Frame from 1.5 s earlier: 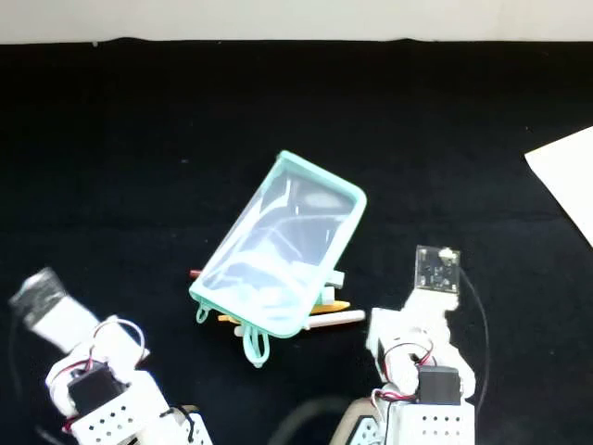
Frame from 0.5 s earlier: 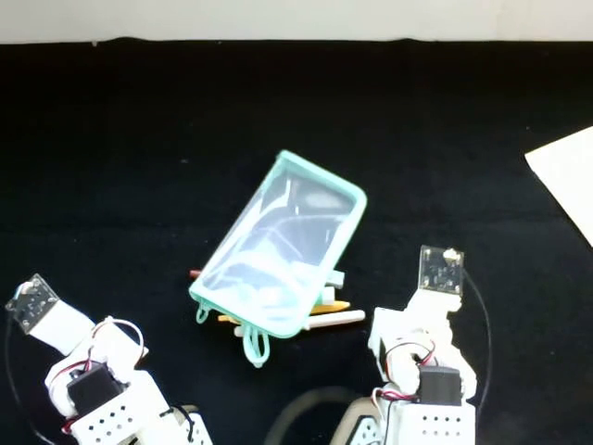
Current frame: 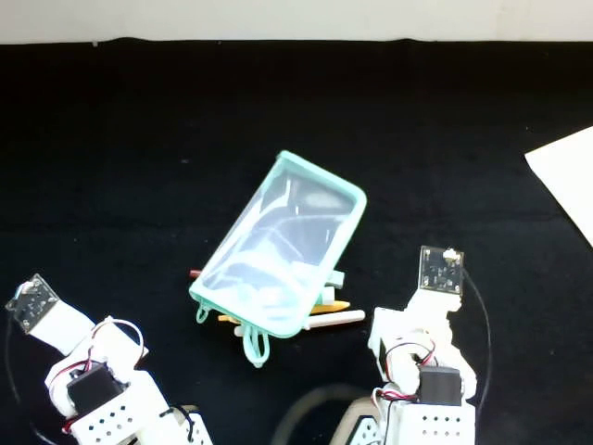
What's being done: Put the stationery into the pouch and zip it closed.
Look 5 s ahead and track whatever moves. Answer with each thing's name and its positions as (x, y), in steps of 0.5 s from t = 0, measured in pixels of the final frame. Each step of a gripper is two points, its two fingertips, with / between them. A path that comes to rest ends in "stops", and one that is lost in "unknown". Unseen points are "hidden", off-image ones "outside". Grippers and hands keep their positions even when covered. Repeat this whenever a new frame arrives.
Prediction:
clear pouch with mint trim: (279, 245) (279, 245) (279, 245) (279, 245) (279, 245) (279, 245) (281, 237) (285, 225) (289, 210) (292, 201) (291, 203)
left gripper: (107, 349)/(100, 353) (107, 349)/(100, 353) (107, 349)/(100, 353) (105, 344)/(98, 349) (73, 341)/(62, 347) (43, 323)/(31, 329) (49, 314)/(39, 319) (69, 321)/(60, 324) (82, 324)/(72, 327) stops
right gripper: (400, 323)/(410, 324) (399, 321)/(408, 322) (397, 320)/(406, 321) (347, 296)/(357, 295) (336, 263)/(349, 258) (295, 282)/(307, 265) (255, 297)/(267, 275) (252, 289)/(263, 271) (253, 278)/(264, 263) (253, 276)/(266, 261) (244, 296)/(261, 280)

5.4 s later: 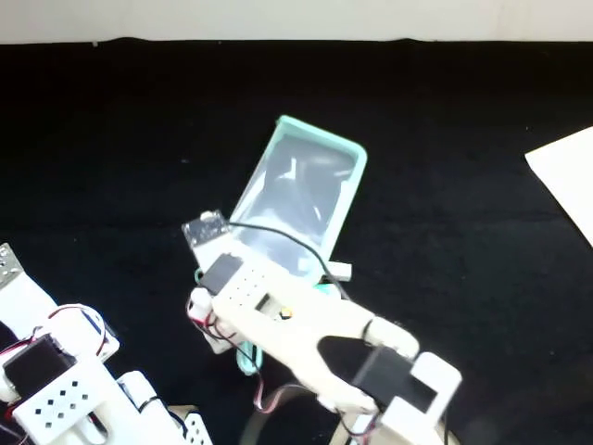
clear pouch with mint trim: (291, 203) (291, 203) (291, 203) (291, 203) (295, 205) (307, 214) (292, 225) (278, 233) (267, 238) (258, 241) (259, 240)
left gripper: (85, 327)/(76, 330) (85, 327)/(76, 330) (85, 327)/(76, 330) (85, 327)/(76, 330) (89, 322)/(79, 324) (111, 299)/(95, 298) (150, 284)/(113, 284) (174, 270)/(123, 271) (177, 258)/(122, 257) (179, 246)/(121, 246) (178, 235)/(127, 243)
right gripper: (245, 323)/(265, 305) (223, 346)/(248, 326) (235, 351)/(252, 338) (235, 346)/(247, 337) (206, 301)/(221, 289) (217, 227)/(240, 211) (177, 219)/(205, 201) (155, 211)/(186, 192) (159, 205)/(189, 185) (166, 197)/(194, 177) (176, 185)/(204, 167)

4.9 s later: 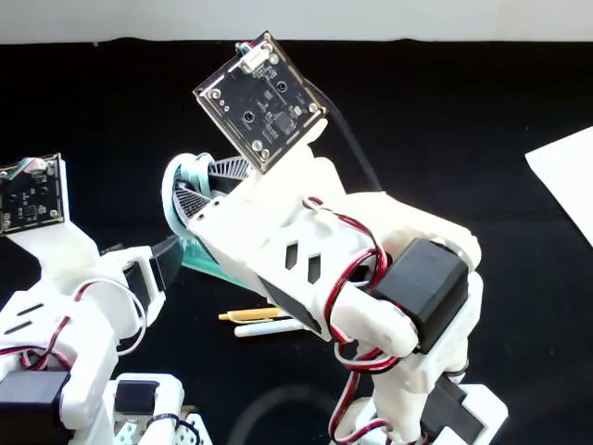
clear pouch with mint trim: (259, 241) (259, 234) (255, 233) (240, 243) (238, 251) (240, 238) (241, 230) (241, 229) (240, 234) (239, 257) (237, 264)
left gripper: (178, 236)/(121, 246) (181, 232)/(151, 235) (179, 234)/(167, 232) (159, 243)/(150, 240) (158, 254)/(150, 252) (162, 261)/(154, 258) (162, 261)/(155, 258) (162, 261)/(155, 258) (160, 263)/(153, 260) (155, 266)/(148, 264) (153, 256)/(146, 254)
right gripper: (176, 185)/(204, 167) (176, 185)/(204, 167) (185, 176)/(213, 160) (214, 138)/(246, 129) (226, 116)/(256, 112) (301, 96)/(326, 93) (360, 85)/(383, 84) (392, 81)/(413, 81) (374, 86)/(419, 82) (365, 90)/(439, 82) (296, 144)/(366, 129)

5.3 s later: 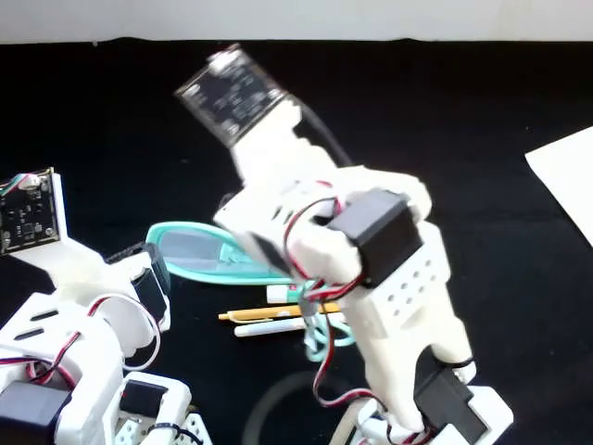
clear pouch with mint trim: (235, 257) (237, 251) (216, 246) (199, 237) (190, 231) (178, 232) (174, 236) (174, 236) (177, 240) (181, 242) (184, 241)
white eraser: hidden hidden (333, 270) (333, 270) (333, 270) (333, 270) (337, 257) (321, 184) (250, 136) (191, 157) (158, 197)
left gripper: (154, 245)/(146, 242) (155, 235)/(148, 233) (134, 229)/(127, 227) (127, 221)/(119, 219) (117, 212)/(110, 209) (101, 213)/(93, 211) (95, 219)/(88, 216) (95, 220)/(87, 217) (99, 224)/(92, 221) (104, 227)/(97, 224) (109, 227)/(101, 224)
right gripper: (225, 198)/(283, 176) (234, 208)/(289, 184) (333, 212)/(383, 192) (329, 264)/(367, 243) (327, 275)/(359, 252) (330, 279)/(349, 259) (335, 266)/(347, 249) (319, 199)/(335, 184) (236, 156)/(267, 140) (173, 175)/(206, 157) (147, 212)/(171, 192)

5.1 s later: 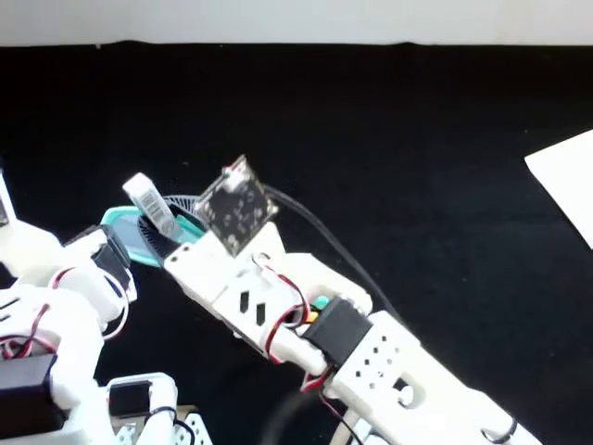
clear pouch with mint trim: (184, 241) (186, 238) (188, 234) (191, 229) (197, 216) (203, 202) (179, 220) (187, 225) (194, 245) (194, 261) (175, 262)
white eraser: (152, 205) hidden hidden (206, 239) (218, 243) (230, 246) (211, 246) (210, 248) (189, 255) (172, 259) (158, 254)
brown and black marker: hidden hidden hidden (259, 279) (259, 279) (259, 279) (259, 286) (259, 290) (259, 293) stops
left gripper: (109, 227)/(102, 224) (112, 227)/(105, 224) (115, 224)/(108, 221) (118, 217)/(110, 214) (121, 189)/(113, 186) (124, 161)/(116, 159) (96, 169)/(89, 166) (110, 182)/(102, 179) (130, 206)/(123, 203) (141, 217)/(134, 215) (122, 208)/(114, 205)
right gripper: (142, 220)/(164, 199) (149, 223)/(180, 187) (212, 201)/(255, 167) (359, 142)/(417, 137) (357, 214)/(403, 197) (355, 287)/(388, 257) (355, 301)/(385, 269) stops

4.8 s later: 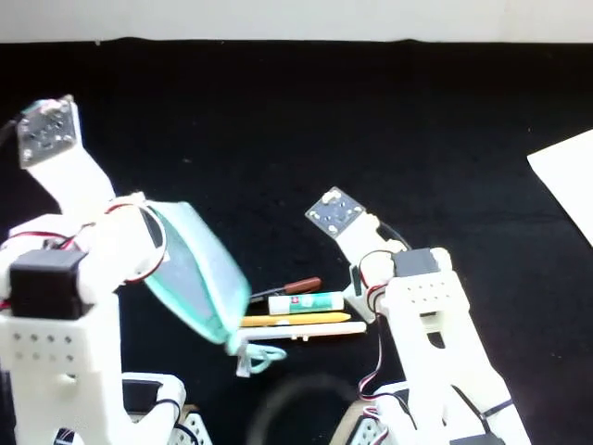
clear pouch with mint trim: (190, 262) (153, 262) (131, 249) stops
white eraser: (172, 257) (135, 250) (118, 247) (114, 249) (114, 249) (114, 249) (114, 249) hidden hidden hidden hidden
green and white glue stick: (306, 302) (306, 302) (306, 302) (306, 302) (302, 286) (302, 225) (208, 184) (170, 223) (131, 262) (123, 312) (123, 343)
brown and black marker: (259, 297) (259, 297) (259, 297) (259, 297) (251, 279) (249, 272) stops
left gripper: (140, 210)/(132, 207) (95, 206)/(87, 203) (72, 205)/(65, 203) (70, 210)/(63, 208) stops
right gripper: (354, 302)/(385, 271) (354, 302)/(385, 271) (319, 307)/(351, 271) (305, 315)/(323, 283) (306, 295)/(314, 275) (302, 242)/(320, 227) (198, 208)/(232, 190) (160, 249)/(193, 227) (121, 291)/(154, 264) (113, 338)/(147, 311) (112, 366)/(148, 341)

